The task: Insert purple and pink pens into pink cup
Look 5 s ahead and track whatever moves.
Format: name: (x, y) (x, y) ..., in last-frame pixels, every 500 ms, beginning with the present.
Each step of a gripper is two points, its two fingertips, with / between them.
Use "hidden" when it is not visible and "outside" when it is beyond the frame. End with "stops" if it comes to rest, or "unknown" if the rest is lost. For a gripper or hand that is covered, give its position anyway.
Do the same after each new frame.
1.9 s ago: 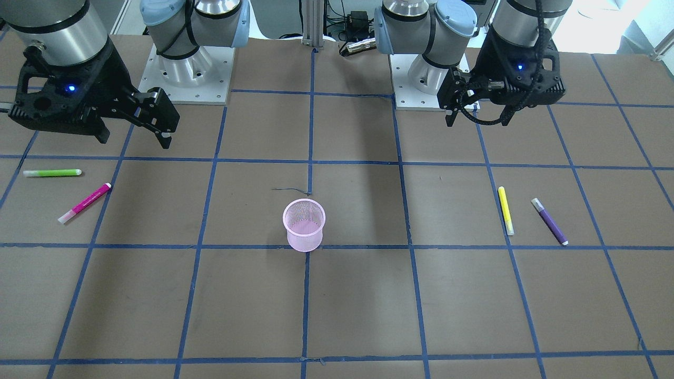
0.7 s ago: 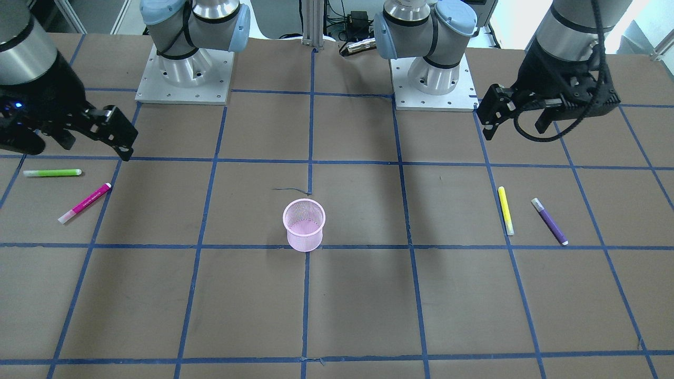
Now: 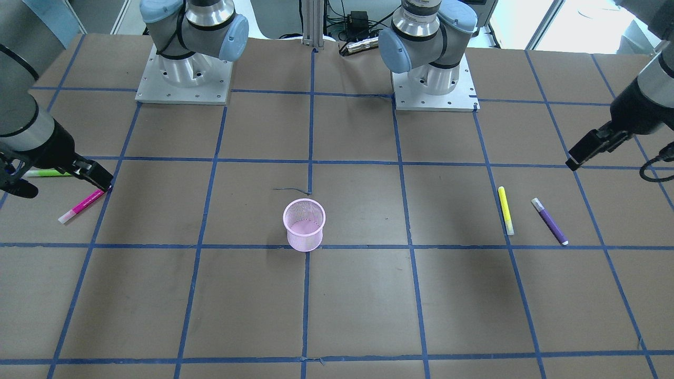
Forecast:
pink pen: (84, 203) (84, 203) (84, 203) (84, 203) (84, 203) (84, 203) (83, 204) (77, 210) (96, 217) (181, 224) (236, 220)
purple pen: (550, 221) (550, 221) (550, 221) (550, 221) (550, 221) (549, 221) (552, 221) (565, 219) (577, 218) (582, 217) (583, 218)
robot's left gripper: (603, 151)/(568, 168) (605, 189)/(578, 208) (597, 217)/(571, 235) (585, 228)/(561, 246) (576, 230)/(554, 244) (570, 232)/(551, 244) (561, 237)/(556, 241) (570, 237)/(565, 240) (601, 234)/(596, 237) (607, 234)/(601, 238) (597, 237)/(590, 241)
robot's right gripper: (104, 186)/(65, 169) (95, 188)/(61, 170) (111, 186)/(81, 168) (114, 195)/(89, 178) (109, 193)/(95, 183) (110, 193)/(97, 184) (109, 192)/(99, 185) (94, 192)/(89, 188) (110, 197)/(104, 194) (189, 204)/(183, 200) (303, 196)/(298, 190)

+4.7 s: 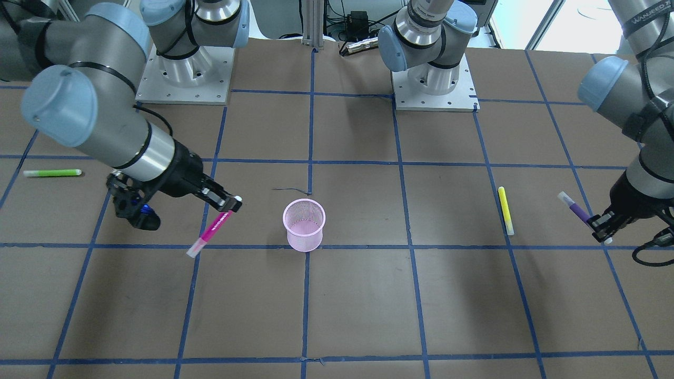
pink pen: (214, 226) (249, 217) (285, 207) (320, 197) (311, 210) (301, 223) stops
purple pen: (584, 217) (581, 218) (578, 220) (575, 221) (575, 222) (575, 224) (548, 233) (513, 245) (477, 257) (409, 242) (356, 230)
robot's left gripper: (603, 236)/(596, 239) (595, 238)/(588, 241) (594, 238)/(587, 241) (594, 240)/(587, 243) (592, 242)/(585, 245) (593, 243)/(586, 246) (592, 246)/(585, 249) (575, 263)/(568, 265) (496, 275)/(488, 278) (409, 265)/(401, 268) (363, 247)/(354, 249)
robot's right gripper: (237, 206)/(232, 201) (330, 183)/(326, 177) (350, 169)/(347, 163) (342, 184)/(339, 177) (339, 187)/(336, 181) (332, 199)/(325, 182) (291, 231)/(277, 203) (232, 244)/(204, 218) (179, 214)/(132, 194) (169, 149)/(115, 134) (169, 145)/(113, 133)

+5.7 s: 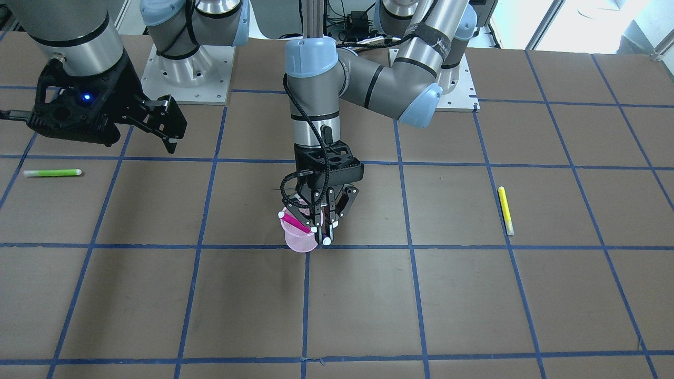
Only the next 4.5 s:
purple pen: (323, 222) (318, 224) (312, 226) stops
robot's left gripper: (328, 240)/(320, 242) (317, 237)/(309, 239) (315, 237)/(306, 239) (325, 232)/(295, 239) (331, 227)/(288, 237) (344, 220)/(299, 230) (382, 209)/(336, 218) (423, 196)/(377, 197) (469, 158)/(423, 158) (483, 128)/(437, 127)

